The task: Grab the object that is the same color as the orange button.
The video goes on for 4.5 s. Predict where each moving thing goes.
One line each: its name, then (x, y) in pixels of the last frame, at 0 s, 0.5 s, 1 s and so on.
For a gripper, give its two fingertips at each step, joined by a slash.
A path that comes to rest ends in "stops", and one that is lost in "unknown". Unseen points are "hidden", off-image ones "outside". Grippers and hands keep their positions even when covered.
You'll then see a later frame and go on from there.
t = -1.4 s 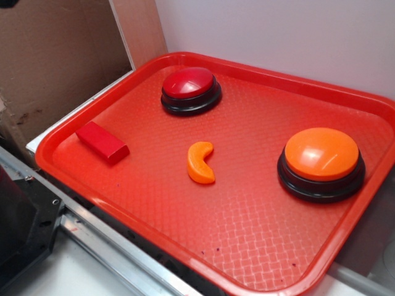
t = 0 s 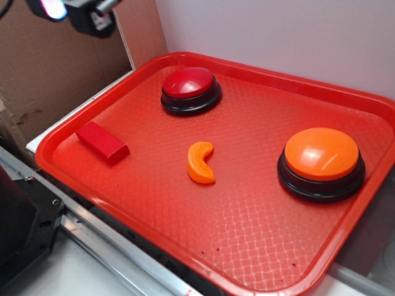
orange toy fruit slice: (200, 162) (200, 162) (200, 162) (200, 162) (195, 163) (192, 165) (191, 165) (182, 153) (170, 133) (159, 117)
robot's right gripper: (69, 20)/(106, 32) (135, 62)/(175, 74) (169, 98)/(207, 112) (182, 127)/(220, 145) (179, 148)/(217, 165) (180, 151)/(217, 167) (187, 154)/(209, 163) (183, 154)/(205, 162) (166, 142)/(187, 152) (162, 96)/(182, 104)

